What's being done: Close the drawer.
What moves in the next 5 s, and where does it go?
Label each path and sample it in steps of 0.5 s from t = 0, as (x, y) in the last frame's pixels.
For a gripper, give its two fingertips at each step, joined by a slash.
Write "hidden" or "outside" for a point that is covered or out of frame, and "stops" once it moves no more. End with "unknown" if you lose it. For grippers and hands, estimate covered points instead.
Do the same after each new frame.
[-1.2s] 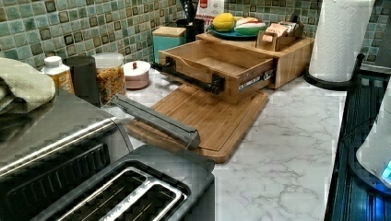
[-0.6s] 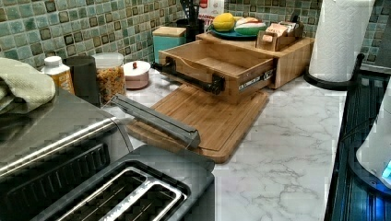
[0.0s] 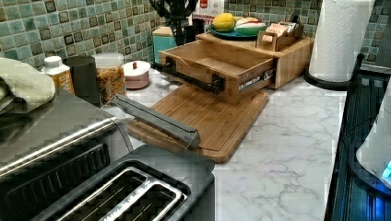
wooden drawer with black handle: (214, 68) (214, 68) (214, 68) (215, 67) (217, 67) (224, 64) (236, 59) (248, 54) (251, 53) stops
black robot gripper: (178, 45)/(181, 45) (177, 70)/(181, 70) (178, 83)/(182, 83) (179, 86)/(183, 86) (180, 83)/(183, 83) (187, 80)/(191, 80) (204, 73)/(207, 74) (220, 66)/(224, 67) (228, 62)/(231, 62) (233, 58)/(236, 58) (236, 55)/(239, 55)

